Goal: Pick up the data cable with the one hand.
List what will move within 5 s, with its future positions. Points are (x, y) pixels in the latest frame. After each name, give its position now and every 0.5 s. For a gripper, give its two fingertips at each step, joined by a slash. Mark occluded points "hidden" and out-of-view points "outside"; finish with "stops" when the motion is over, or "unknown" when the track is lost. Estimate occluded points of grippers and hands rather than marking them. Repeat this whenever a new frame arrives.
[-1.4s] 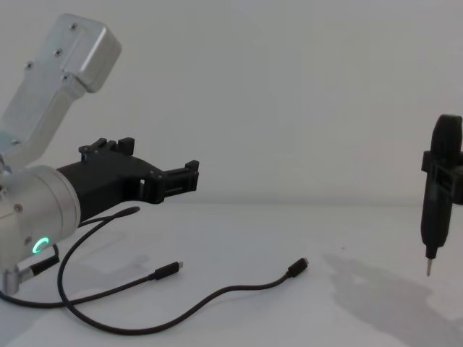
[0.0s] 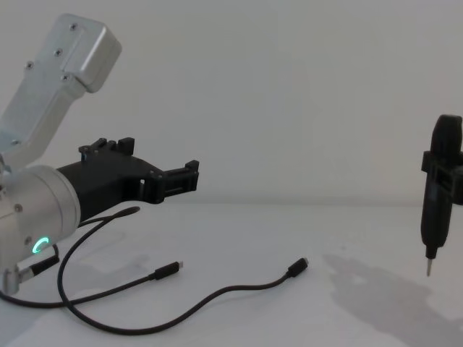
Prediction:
black test pen: (440, 188) (440, 188) (439, 187) (428, 179) (395, 152) (375, 143) (354, 134) (340, 130) (337, 132) (336, 138) (335, 149)
left gripper: (193, 171)/(128, 147) (193, 171)/(128, 147) (194, 171)/(130, 147) (206, 173)/(143, 148) (235, 190)/(178, 161) (243, 228)/(191, 194) (251, 265)/(203, 227) (254, 293)/(210, 251) (251, 301)/(210, 262) (246, 300)/(217, 271) (238, 294)/(222, 278)
right gripper: (427, 162)/(447, 159) (427, 162)/(447, 159) (426, 161)/(446, 159) (416, 153)/(436, 151) (385, 129)/(404, 126) (365, 120)/(385, 118) (346, 111)/(365, 110) (332, 106)/(352, 106) (330, 109)/(349, 108) (329, 115)/(348, 115) (327, 126)/(345, 125)

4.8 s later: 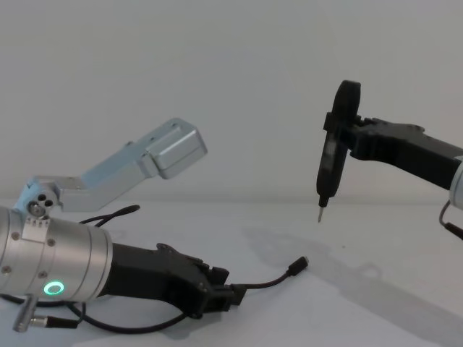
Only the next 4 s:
black test pen: (336, 145) (332, 155) (327, 164) (321, 168) (312, 174) (306, 184) (304, 188) stops
left gripper: (239, 295)/(221, 277) (236, 293)/(223, 279) (233, 290)/(225, 281) stops
right gripper: (328, 122)/(347, 121) (324, 132)/(342, 131) (319, 142)/(338, 141) (313, 146)/(331, 145) (304, 153)/(322, 151) (298, 164)/(316, 161) (296, 167)/(314, 165) stops

